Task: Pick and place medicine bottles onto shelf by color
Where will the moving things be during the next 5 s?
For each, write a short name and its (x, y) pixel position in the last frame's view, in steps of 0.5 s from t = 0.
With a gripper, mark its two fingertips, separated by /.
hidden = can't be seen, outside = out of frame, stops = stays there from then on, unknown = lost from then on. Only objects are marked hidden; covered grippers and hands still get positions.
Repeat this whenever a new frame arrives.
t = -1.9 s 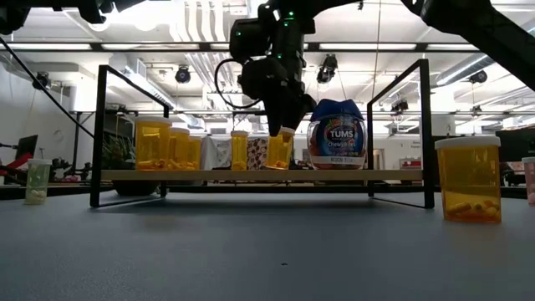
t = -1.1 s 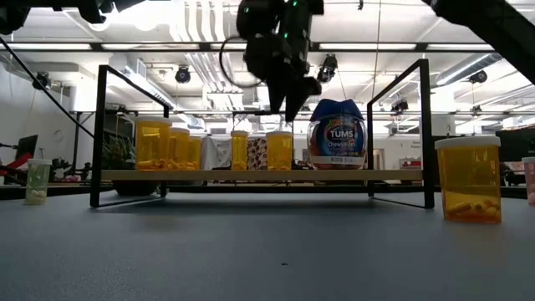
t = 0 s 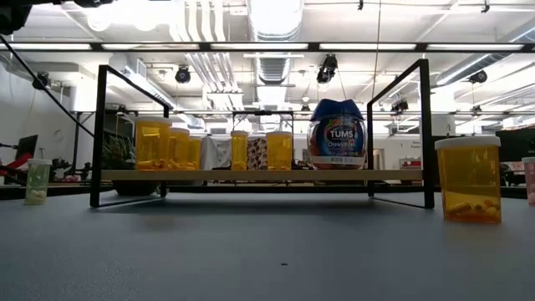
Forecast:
large amber pill bottle: (470, 180) (470, 180) (470, 180) (470, 180) (470, 180) (472, 176) (434, 62) (342, 7) (288, 25) (262, 81) (258, 116)
robot's right gripper: outside outside/(425, 14) (533, 30)/(478, 62) (514, 114)/(480, 134) (500, 154)/(470, 161) (481, 163)/(464, 168) (456, 39)/(438, 71) outside (274, 6)/(280, 20) (246, 64)/(251, 72) (245, 96)/(251, 100)

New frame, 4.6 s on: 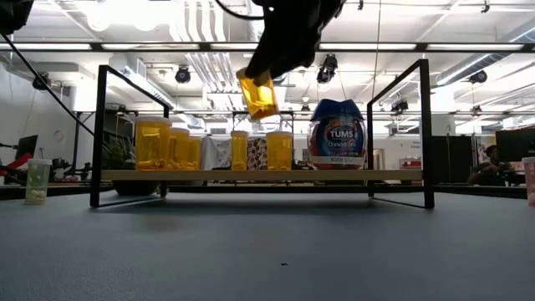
large amber pill bottle: (258, 93) (258, 122) (260, 135) (261, 140) (261, 142) (262, 143) (267, 143) (272, 143) (276, 143) stops
robot's right gripper: (247, 75)/(252, 81) (245, 108)/(251, 111) (246, 125)/(252, 126) (250, 128)/(255, 128) (257, 124)/(262, 123) (250, 99)/(252, 100) (251, 118)/(251, 118) (263, 123)/(263, 123) (265, 120)/(265, 120) (269, 121)/(269, 121) (266, 76)/(266, 76)

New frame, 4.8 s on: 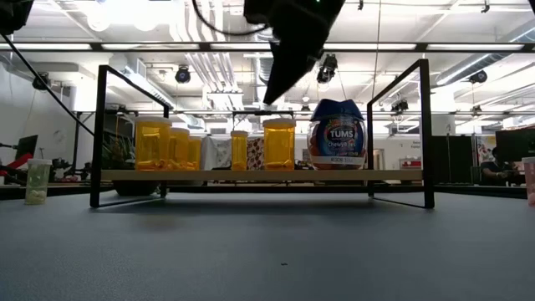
pale green pill bottle: (38, 181) (38, 181) (38, 181) (38, 181) (38, 181) (38, 181) (38, 181) (38, 181) (37, 179) (36, 174) (42, 156)
robot's left gripper: outside outside outside (151, 3)/(151, 2) (75, 84)/(76, 84) (36, 136)/(39, 137) (31, 139)/(48, 144) (35, 148)/(52, 154) (33, 156)/(49, 165) (32, 161)/(41, 167) (31, 139)/(37, 144)
robot's right gripper: (264, 106)/(264, 106) (286, 26)/(286, 27) (308, 14)/(308, 14) outside (356, 2)/(356, 2) (357, 4)/(356, 5) (359, 11)/(358, 11) stops

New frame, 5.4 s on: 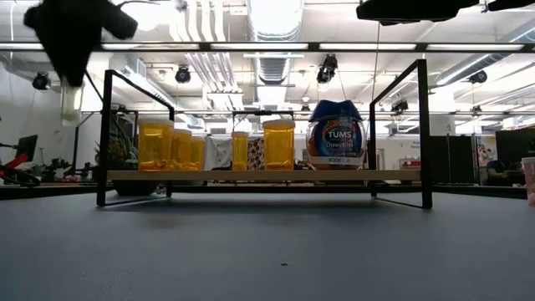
pale green pill bottle: (72, 102) (125, 1) (243, 22) (252, 94) (240, 141) (239, 149) stops
robot's left gripper: (69, 89)/(74, 90) (114, 3)/outside (248, 7)/outside (251, 83)/(252, 84) (236, 129)/(238, 132) (237, 139)/(238, 142) (236, 140)/(237, 143) (236, 141)/(238, 144) (232, 136)/(233, 139) (238, 111)/(239, 111) (245, 126)/(245, 126)
robot's right gripper: (359, 12)/(358, 12) (360, 15)/(360, 16) (361, 18)/(361, 18) (363, 23)/(362, 23) (363, 24)/(363, 24) (363, 24)/(363, 24) (363, 24)/(363, 25) (364, 25)/(363, 25) (364, 25)/(363, 25) (365, 29)/(365, 29) (366, 30)/(365, 30)

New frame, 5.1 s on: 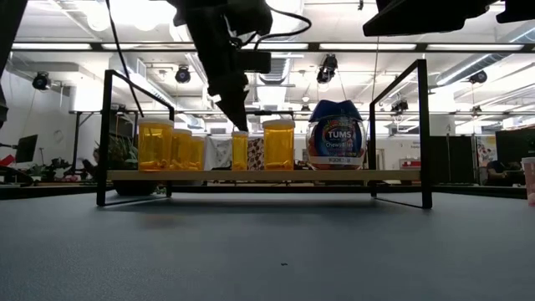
robot's left gripper: (244, 131)/(244, 131) (241, 130)/(241, 130) (240, 139)/(240, 139) (241, 138)/(241, 138) (247, 111)/(247, 111) (235, 127)/(235, 127) (241, 130)/(241, 130) (240, 130)/(240, 130) (240, 121)/(240, 121) (247, 33)/(247, 33) outside

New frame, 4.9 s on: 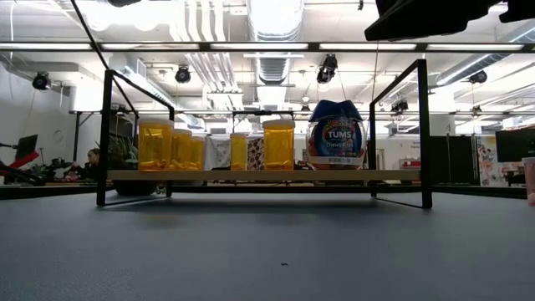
pale green pill bottle: hidden hidden hidden hidden hidden hidden hidden (227, 112) (227, 135) (227, 143) (227, 148)
robot's left gripper: outside outside outside outside outside outside (189, 19)/(190, 1) (222, 104)/(222, 101) (228, 128)/(228, 126) (228, 132)/(228, 130) (230, 126)/(230, 122)

